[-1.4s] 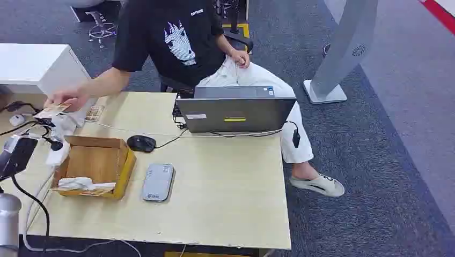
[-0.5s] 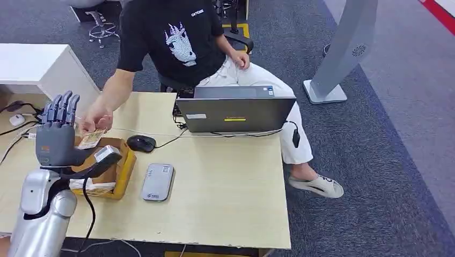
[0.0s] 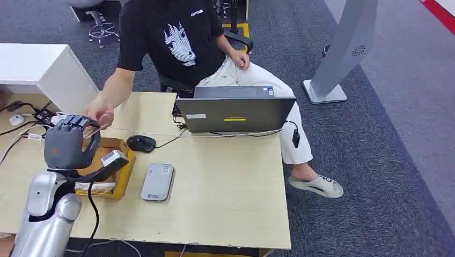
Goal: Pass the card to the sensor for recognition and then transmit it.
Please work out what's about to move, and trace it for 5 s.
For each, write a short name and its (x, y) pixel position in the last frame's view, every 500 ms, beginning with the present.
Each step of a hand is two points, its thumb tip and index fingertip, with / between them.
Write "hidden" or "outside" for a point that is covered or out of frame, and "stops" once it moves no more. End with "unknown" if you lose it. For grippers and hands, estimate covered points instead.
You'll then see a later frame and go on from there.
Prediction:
gold patterned card: (92, 133) hidden hidden hidden (147, 175) (148, 175) (148, 175) (148, 175) (126, 134) (113, 120) hidden
robot hand: (97, 132)/(95, 124) (116, 140)/(111, 132) (134, 148)/(128, 140) (147, 159)/(140, 150) (149, 174)/(148, 165) (150, 177)/(151, 168) (150, 177)/(151, 168) (150, 177)/(151, 168) (130, 137)/(131, 127) (118, 123)/(119, 112) (118, 123)/(116, 98)
human hand on the left: (91, 124)/(88, 128) (112, 119)/(111, 124) (133, 114)/(133, 121) (146, 112)/(147, 119) (148, 114)/(149, 122) (149, 115)/(150, 122) (149, 115)/(151, 122) (149, 115)/(150, 122) (143, 114)/(145, 121) (105, 106)/(113, 121) (97, 105)/(106, 126)
human hand on the right: (242, 65)/(245, 70) (238, 72)/(243, 76) (235, 79)/(242, 82) (235, 83)/(242, 86) stops

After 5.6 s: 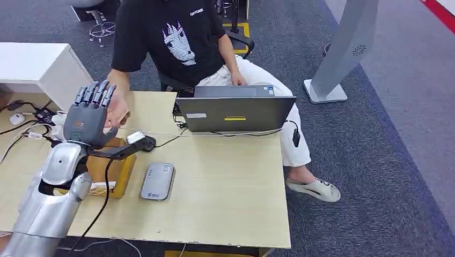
gold patterned card: (124, 118) (130, 109) hidden hidden hidden hidden hidden (154, 116) stops
robot hand: (116, 128)/(114, 86) (114, 130)/(111, 87) (111, 139)/(103, 96) (114, 169)/(111, 130) (121, 202)/(118, 162) (107, 215)/(105, 172) (95, 221)/(94, 176) (86, 213)/(85, 169) (85, 207)/(84, 164) (92, 201)/(91, 159) (104, 197)/(104, 162)
human hand on the left: (114, 115)/(112, 127) (141, 112)/(141, 120) (166, 111)/(165, 119) (169, 111)/(168, 119) (171, 113)/(170, 120) (171, 115)/(171, 122) (156, 121)/(152, 127) (116, 133)/(104, 137) (103, 137)/(89, 141) stops

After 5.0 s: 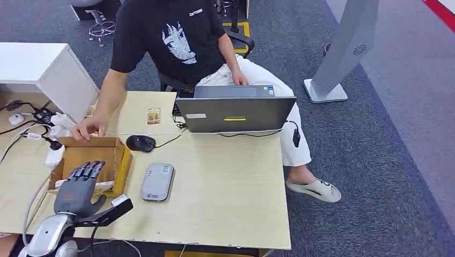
gold patterned card: (94, 190) (95, 188) (97, 185) (97, 185) (97, 185) (98, 185) (99, 185) (100, 185) (100, 185) (100, 184) (103, 177)
robot hand: (104, 197)/(104, 162) (103, 190)/(104, 179) (103, 189)/(105, 181) (103, 189)/(105, 180) (104, 188)/(105, 180) (105, 190)/(105, 173) (108, 194)/(106, 163) (109, 197)/(107, 155) (109, 196)/(107, 155) (106, 188)/(107, 164) (104, 179)/(105, 172)

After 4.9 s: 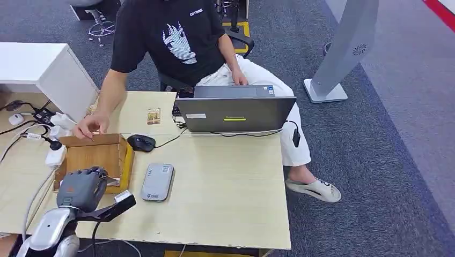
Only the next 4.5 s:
gold patterned card: (103, 178) (100, 171) (88, 140) (63, 106) (105, 85) (156, 109) (150, 114) (150, 102) hidden hidden
robot hand: (105, 180)/(105, 173) (103, 174)/(104, 167) (90, 144)/(88, 137) (69, 111)/(49, 89) (65, 99)/(9, 53) (68, 100)/(9, 54) (37, 173)/(0, 156) outside outside outside
human hand on the left: (103, 131)/(92, 137) (103, 131)/(91, 137) (94, 121)/(78, 124) (70, 98)/(64, 104) (96, 84)/(100, 92) (150, 109)/(154, 114) (146, 115)/(149, 121) (160, 95)/(164, 99) (199, 62)/(204, 65) (202, 61)/(208, 67)
human hand on the right: (237, 84)/(243, 87) (237, 84)/(243, 87) (237, 84)/(243, 87) (236, 84)/(243, 87) (237, 84)/(243, 87) (237, 84)/(243, 87) (234, 84)/(240, 87) (226, 80)/(231, 84) (198, 61)/(199, 71) (197, 60)/(200, 70)

